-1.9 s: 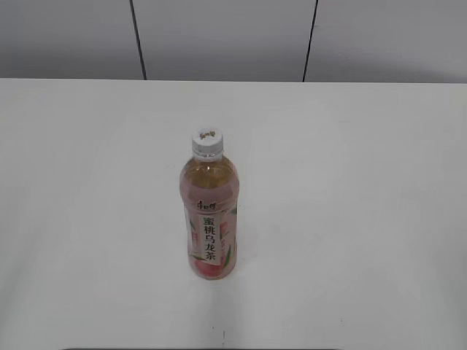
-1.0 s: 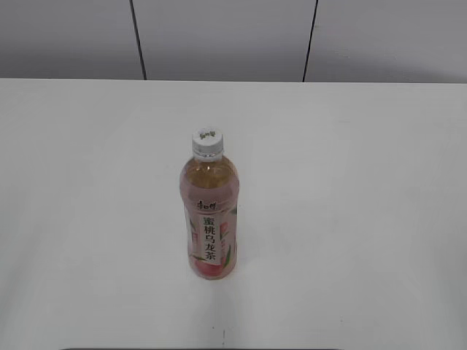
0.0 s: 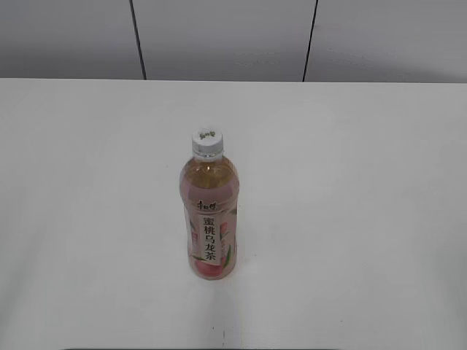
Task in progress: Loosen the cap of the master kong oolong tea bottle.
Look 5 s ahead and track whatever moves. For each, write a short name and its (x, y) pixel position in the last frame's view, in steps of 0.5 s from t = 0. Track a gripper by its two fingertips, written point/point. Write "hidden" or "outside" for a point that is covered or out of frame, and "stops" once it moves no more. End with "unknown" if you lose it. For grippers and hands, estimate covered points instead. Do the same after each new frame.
robot's left gripper: outside outside outside outside (32, 106)/(66, 109) (71, 158)/(100, 162) (115, 175)/(137, 187) (135, 191)/(161, 217) (154, 195)/(175, 230) (185, 180)/(204, 217) (199, 161)/(218, 196)

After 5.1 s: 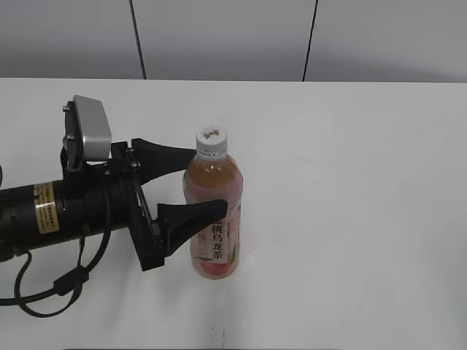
robot's left gripper: (203, 165)/(221, 201) (222, 171)/(241, 207) (224, 179)/(239, 206) stops
robot's right gripper: outside outside outside outside outside outside outside outside (352, 33)/(374, 20) (249, 57)/(278, 47) (182, 118)/(220, 106)

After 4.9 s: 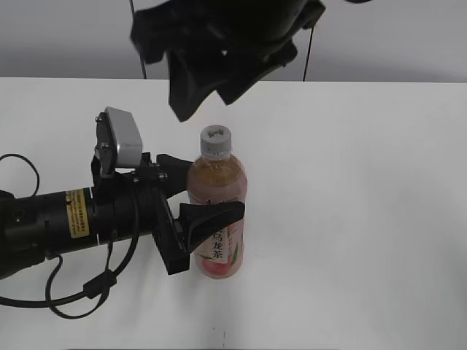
robot's right gripper: (185, 107)/(223, 94) (191, 126)/(226, 112) (194, 128)/(229, 114) (195, 130)/(230, 116) (202, 142)/(236, 127) (206, 144)/(236, 129) (209, 143)/(231, 132) (210, 145)/(228, 130) (218, 148)/(222, 127) (222, 142)/(215, 129) (222, 144)/(215, 128)

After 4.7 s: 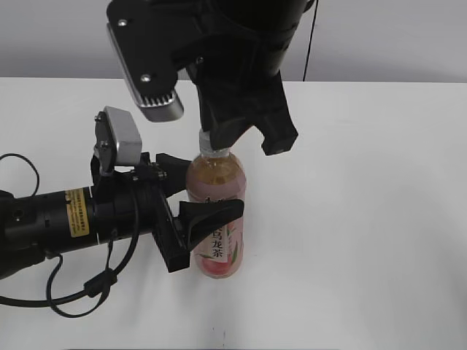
robot's right gripper: (222, 142)/(215, 129) (221, 151)/(214, 123) (210, 149)/(223, 116) (191, 141)/(220, 115) (199, 147)/(226, 123) (208, 153)/(225, 138) (214, 156)/(220, 135) (219, 160)/(205, 139) (221, 158)/(200, 141) (220, 158)/(200, 141) (217, 162)/(198, 138)

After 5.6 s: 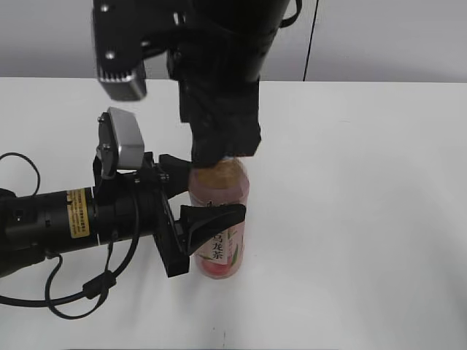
robot's right gripper: (206, 159)/(192, 121) (180, 121)/(200, 89) (190, 112)/(226, 91) (199, 149)/(237, 129) (203, 153)/(239, 134) (212, 149)/(232, 137) (213, 150)/(231, 136) (221, 153)/(227, 132) (228, 152)/(220, 130) (233, 148)/(213, 130) (232, 143)/(205, 133)

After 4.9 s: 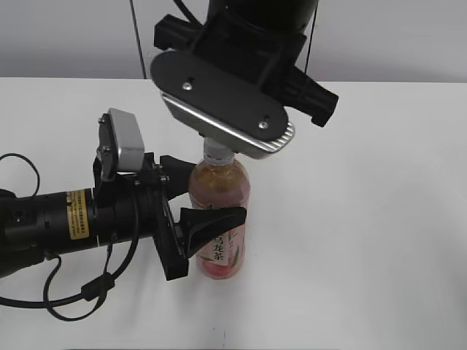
white bottle cap: (219, 144) (218, 143) (217, 140) (206, 136) (260, 87) (355, 129) (373, 206) (360, 238) (353, 244) (348, 245) (344, 245)
robot's left gripper: (228, 182)/(242, 211) (228, 182)/(242, 211) (228, 183)/(242, 212) (228, 182)/(242, 211) (228, 182)/(242, 210) (228, 182)/(242, 210) (227, 182)/(242, 210) (227, 182)/(242, 210) (227, 182)/(242, 210) (227, 182)/(242, 210) (222, 173)/(241, 205)
robot's right gripper: (233, 143)/(207, 131) (231, 140)/(203, 133) (229, 133)/(201, 126) (221, 131)/(193, 121) (277, 92)/(258, 75) (368, 137)/(361, 120) (377, 214)/(377, 200) (359, 247)/(379, 226) (391, 200)/(422, 184) outside outside

